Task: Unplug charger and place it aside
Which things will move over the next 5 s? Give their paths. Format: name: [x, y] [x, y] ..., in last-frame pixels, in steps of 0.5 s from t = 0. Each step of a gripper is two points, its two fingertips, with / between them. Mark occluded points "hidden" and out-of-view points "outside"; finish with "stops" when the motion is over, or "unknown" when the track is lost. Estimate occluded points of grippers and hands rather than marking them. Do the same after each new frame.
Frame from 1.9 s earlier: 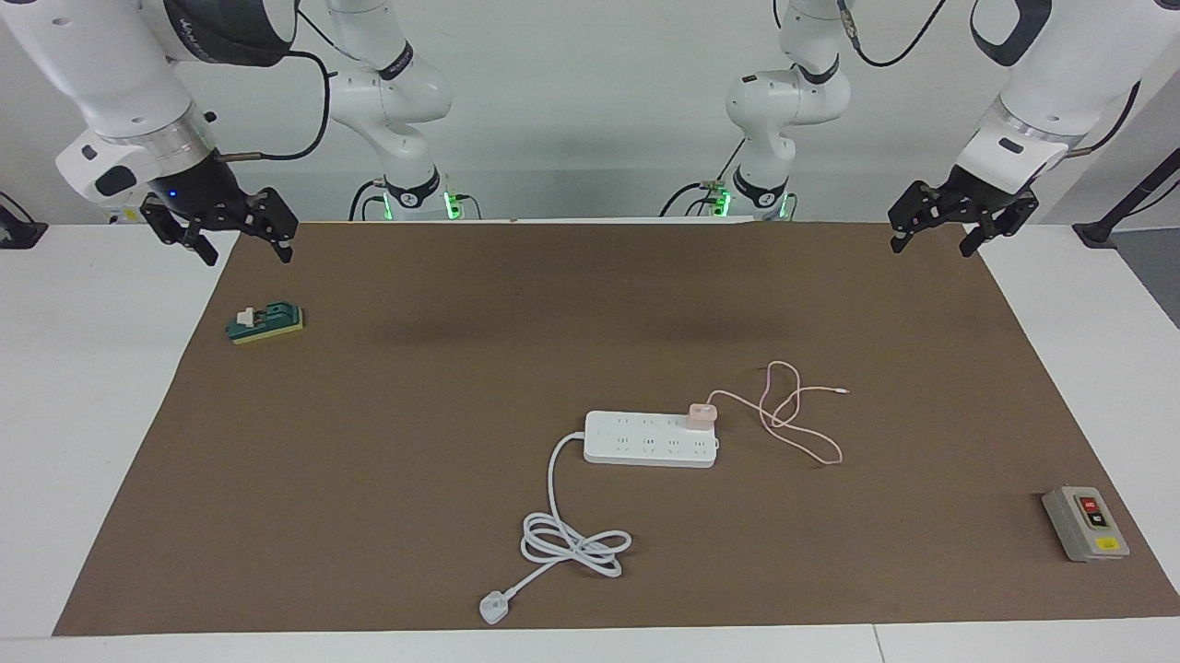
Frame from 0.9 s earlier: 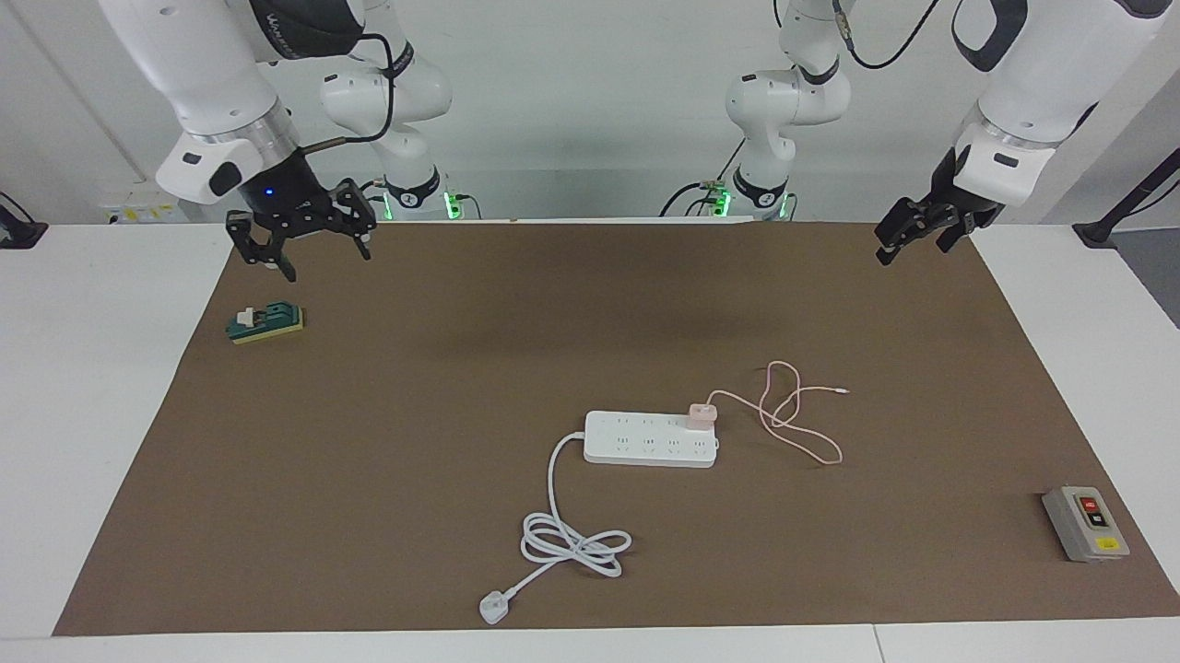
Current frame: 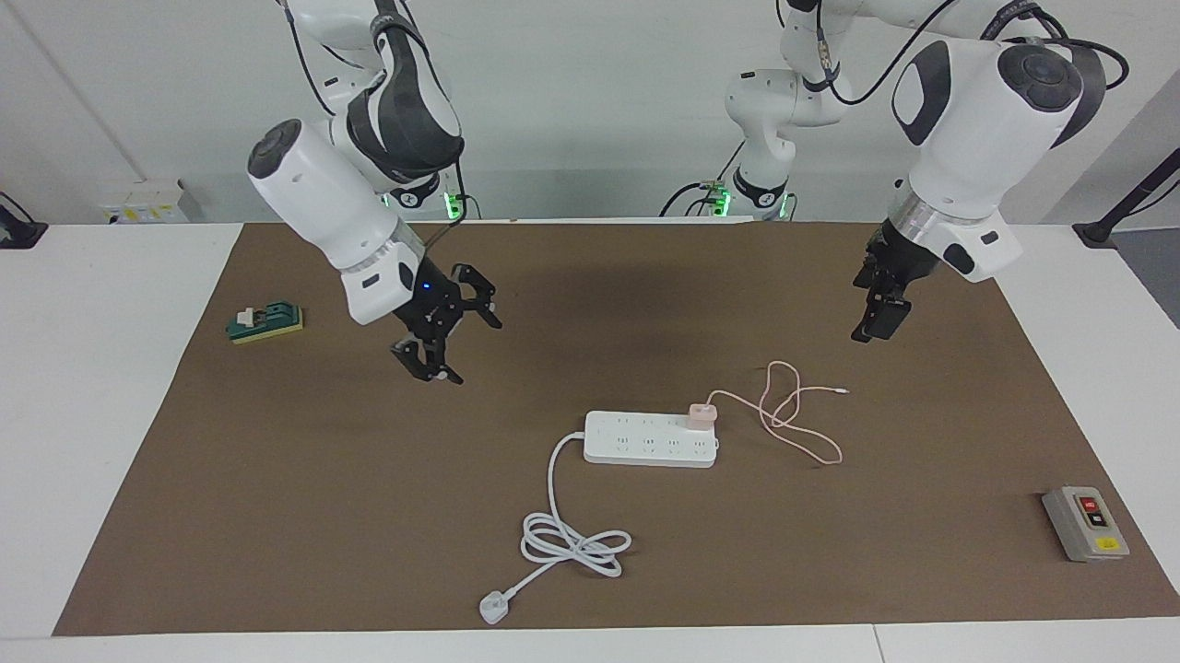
robot's left gripper: [863, 337]/[863, 288] [816, 375]/[805, 323] [732, 421]/[723, 369] [713, 440]/[705, 389] [714, 450]/[706, 398] [704, 455]/[697, 405] [702, 432]/[696, 384] [703, 430]/[698, 383] [704, 433]/[699, 387] [706, 438]/[701, 392] [705, 434]/[702, 406]
robot's right gripper: [461, 379]/[496, 329] [527, 422]/[549, 371] [558, 441]/[566, 392] [596, 438]/[594, 391] [604, 452]/[601, 406] [599, 460]/[595, 415] stops

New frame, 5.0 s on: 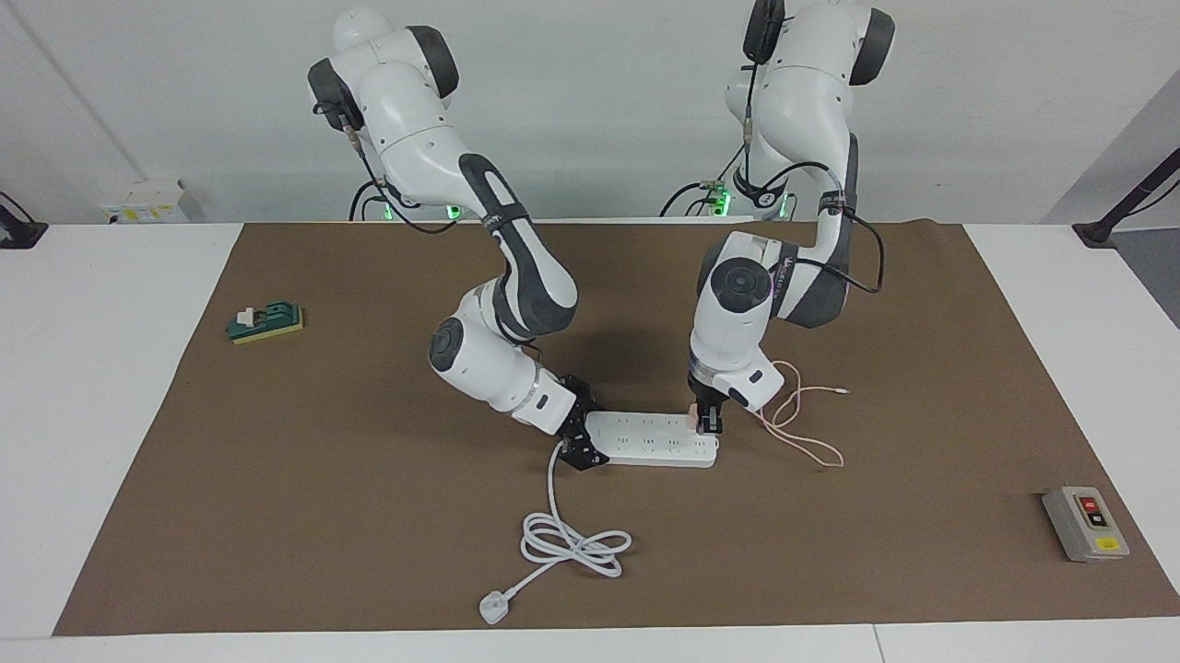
pink charger with cable: [702, 416] [703, 415] [712, 406] [732, 390] [770, 366] [800, 295] [827, 277] [833, 304] [833, 309] [821, 327] [830, 343]
robot's left gripper: [704, 432]/[702, 408] [704, 429]/[703, 414] [719, 408]/[718, 392] [731, 400]/[733, 384] [775, 363]/[786, 351] [792, 293]/[807, 288] [817, 278]/[833, 278] [822, 307]/[836, 308] [822, 309]/[835, 311] [818, 325]/[840, 327] [814, 309]/[854, 314]
robot's right gripper: [605, 459]/[601, 416] [605, 459]/[601, 416] [605, 459]/[601, 416] [606, 460]/[603, 415] [611, 456]/[608, 409] [548, 436]/[553, 382] [456, 393]/[487, 339] [322, 361]/[379, 319] [343, 306]/[410, 291] [256, 268]/[324, 262] [241, 252]/[309, 249]

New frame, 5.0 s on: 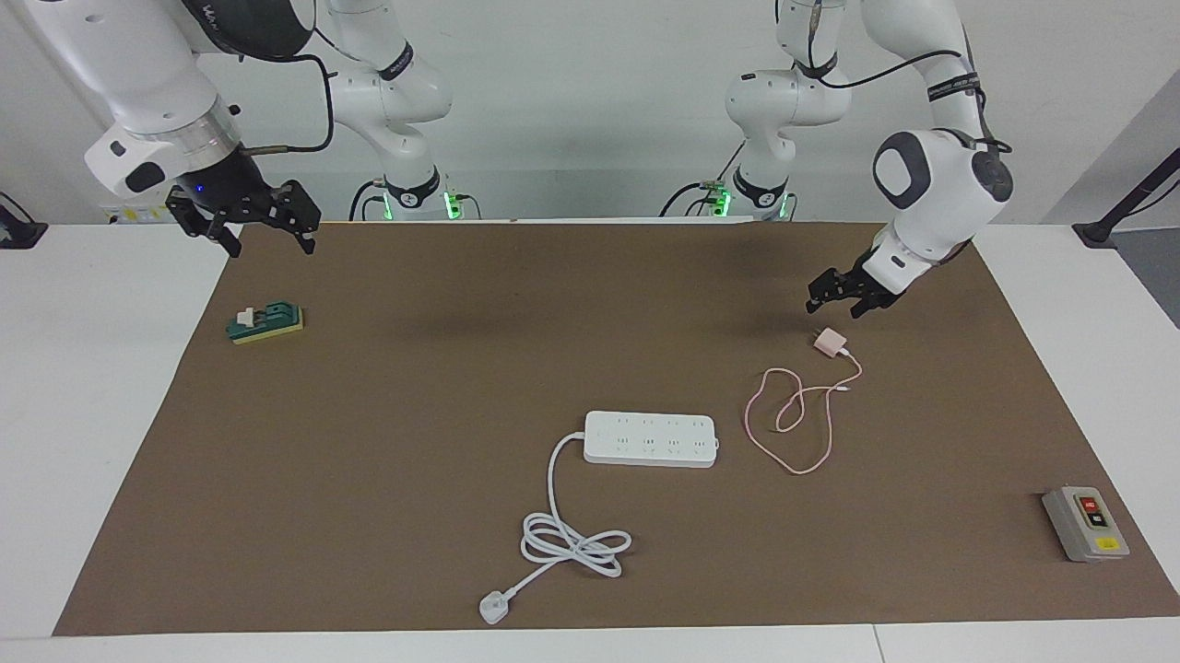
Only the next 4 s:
robot's left gripper: [812, 311]/[852, 316] [851, 282]/[893, 287] [918, 249]/[962, 242] [955, 253]/[1000, 240] [938, 258]/[988, 245] [921, 254]/[978, 246] [908, 253]/[967, 247] [886, 237]/[944, 239] [886, 239]/[945, 240]
robot's right gripper: [241, 252]/[309, 249] [275, 266]/[343, 259] [284, 254]/[352, 246] [278, 260]/[346, 253] [208, 265]/[275, 266] [214, 267]/[282, 266] stops

